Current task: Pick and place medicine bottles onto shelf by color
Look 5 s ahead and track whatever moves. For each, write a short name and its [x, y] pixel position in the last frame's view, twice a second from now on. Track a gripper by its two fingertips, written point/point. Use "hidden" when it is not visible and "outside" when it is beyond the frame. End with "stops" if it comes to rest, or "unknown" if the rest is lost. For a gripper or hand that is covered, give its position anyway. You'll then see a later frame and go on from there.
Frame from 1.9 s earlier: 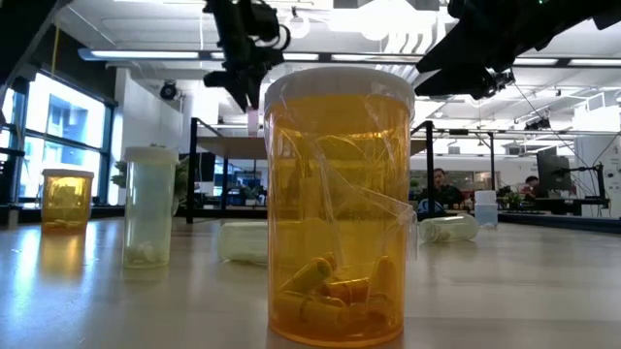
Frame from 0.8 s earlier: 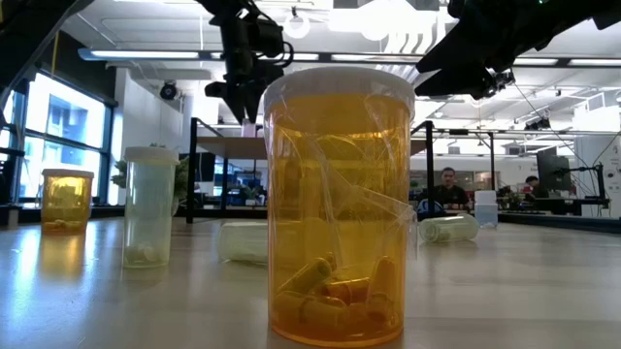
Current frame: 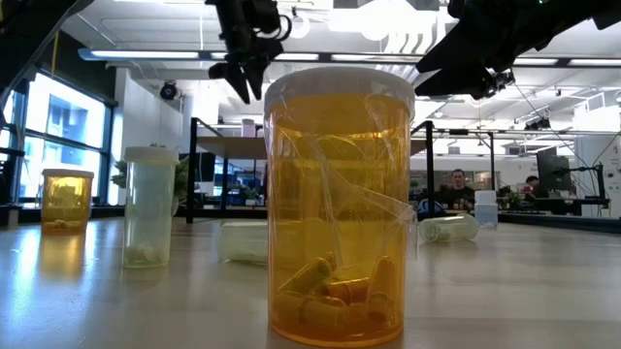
robot's left gripper: [245, 100]/[255, 97] [252, 78]/[259, 73] [264, 66]/[269, 60] [271, 51]/[276, 43] [257, 50]/[262, 45] [226, 69]/[229, 63] [211, 93]/[211, 87] [200, 112]/[195, 106] [198, 110]/[189, 104] [200, 109]/[189, 104] [211, 100]/[199, 96]
robot's right gripper: [415, 71]/[414, 93] [417, 75]/[417, 99] [417, 91]/[423, 115] [410, 83]/[412, 103] [410, 82]/[409, 99] [391, 31]/[389, 50] [397, 40]/[395, 65] [405, 42]/[409, 77] [393, 34]/[425, 70] [423, 136]/[482, 156] [418, 182]/[478, 196]

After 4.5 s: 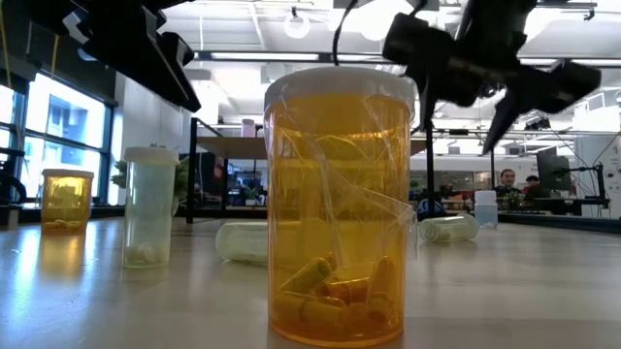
pale green pill bottle: [448, 229] [448, 229] [448, 229] [448, 229] [453, 229] [466, 230] [467, 230] [452, 228] hidden hidden hidden
robot's left gripper: [200, 109]/[189, 104] [211, 100]/[199, 96] [211, 100]/[198, 97] [210, 100]/[198, 97] [210, 101]/[197, 98] [201, 96]/[184, 92] [201, 94]/[184, 90] [199, 95]/[183, 89] [194, 93]/[176, 84] [211, 71]/[191, 62] [244, 35]/[230, 17]
robot's right gripper: [423, 136]/[482, 156] [418, 182]/[478, 196] [427, 193]/[484, 203] [424, 207]/[479, 217] [434, 226]/[489, 233] [445, 237]/[494, 241] [456, 240]/[483, 242] [420, 231]/[437, 234] [360, 179]/[374, 187] [313, 91]/[320, 100] [295, 37]/[298, 51]

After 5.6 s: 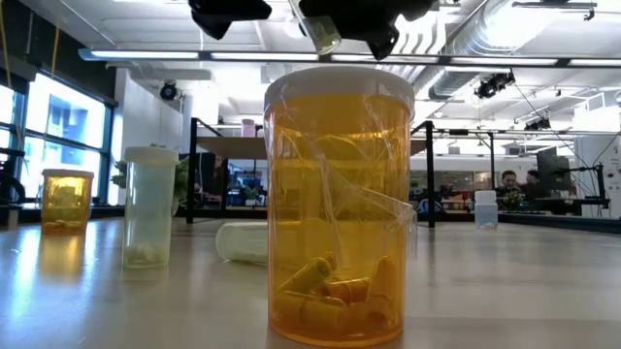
pale green pill bottle: [314, 22] [310, 16] [305, 10] [302, 5] [303, 4] [300, 9] [293, 22] [286, 49] [282, 80] hidden hidden
robot's left gripper: [270, 12]/outside outside outside outside outside outside outside [288, 32]/[291, 27] [288, 91]/[293, 87] [290, 116]/[296, 114] [285, 122]/[291, 120]
robot's right gripper: [300, 12]/[300, 29] [294, 4]/[295, 20] outside/[291, 12] outside/[288, 2] outside/[287, 1] outside/[288, 5] outside outside outside stops

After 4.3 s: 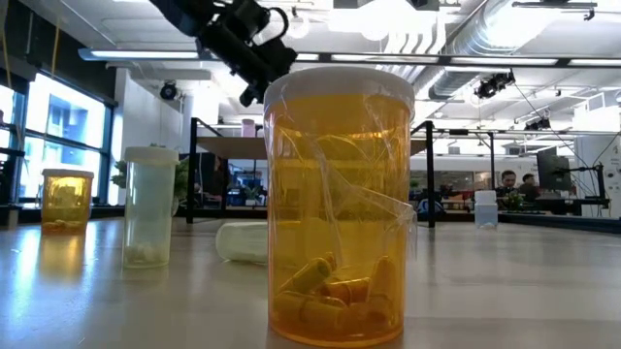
robot's left gripper: [293, 107]/[298, 104] [285, 122]/[291, 120] [285, 123]/[291, 121] [284, 123]/[291, 121] [283, 122]/[292, 118] [270, 82]/[279, 76] [242, 92]/[247, 85] [238, 87]/[239, 76] [221, 94]/[217, 80] [221, 55]/[212, 34] [219, 52]/[209, 31]
robot's right gripper: outside outside outside outside outside outside outside/[363, 7] [409, 28]/[407, 62] [450, 63]/[458, 84] [451, 106]/[474, 108] [468, 97]/[495, 99]

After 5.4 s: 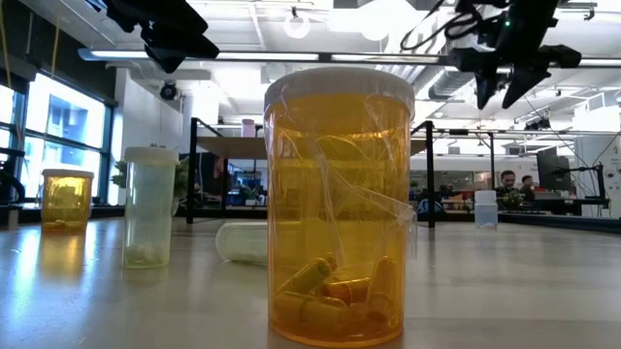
robot's right gripper: [481, 109]/[503, 109] [501, 122]/[521, 119] [504, 125]/[525, 123] [507, 143]/[527, 142] [478, 160]/[502, 163] [469, 173]/[496, 177] [475, 186]/[502, 189] [468, 185]/[494, 189] [470, 196]/[496, 198] [474, 195]/[491, 196] [475, 196]/[490, 197]

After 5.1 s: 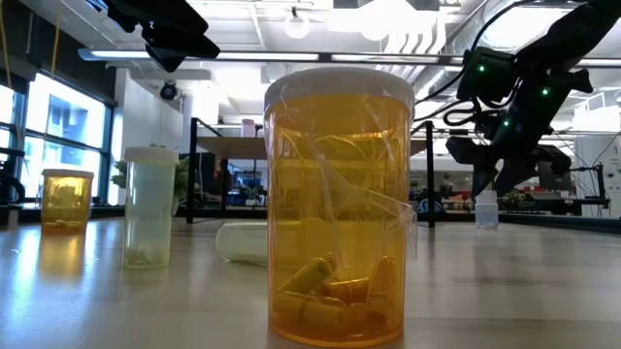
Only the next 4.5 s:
small white bottle: [487, 209] [485, 207] [473, 157] [460, 107] [438, 79] hidden hidden hidden hidden hidden
robot's right gripper: [475, 196]/[489, 197] [474, 192]/[487, 194] [468, 159]/[481, 162] [453, 94]/[464, 98] [410, 59]/[420, 62] [361, 68]/[370, 71] [332, 103]/[342, 106] [327, 118]/[337, 121] stops

